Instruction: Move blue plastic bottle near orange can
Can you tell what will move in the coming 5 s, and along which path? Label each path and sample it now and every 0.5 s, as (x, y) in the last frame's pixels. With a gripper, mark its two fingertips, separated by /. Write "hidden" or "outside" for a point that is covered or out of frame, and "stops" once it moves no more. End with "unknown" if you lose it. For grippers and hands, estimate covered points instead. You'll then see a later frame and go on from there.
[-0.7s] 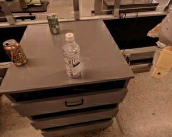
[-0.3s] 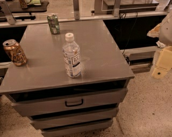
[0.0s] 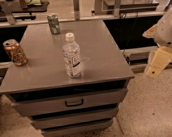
clear plastic bottle with blue and white label: (72, 56) (72, 56) (72, 56) (72, 56) (72, 56) (71, 55) (75, 47) (78, 39) (71, 38) (59, 36) (41, 32)
robot gripper with yellow fingers: (143, 35)/(147, 78) (122, 37)/(122, 74) (105, 40)/(103, 75) (90, 44)/(87, 77) (79, 48)/(76, 77) (71, 53)/(68, 72) (71, 48)/(69, 59) (74, 41)/(71, 52) (67, 41)/(65, 51) (56, 38)/(54, 48) (39, 34)/(36, 43)

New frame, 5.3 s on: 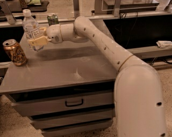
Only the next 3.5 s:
clear plastic bottle with blue and white label: (32, 31) (28, 35) (28, 38) (28, 39) (28, 40) stops
robot gripper with yellow fingers: (31, 33)/(28, 42) (27, 36)/(24, 45) (26, 39)/(23, 48) (26, 39)/(24, 48) (27, 40)/(26, 51) (29, 37)/(31, 56) (39, 31)/(40, 53) (48, 26)/(48, 50)

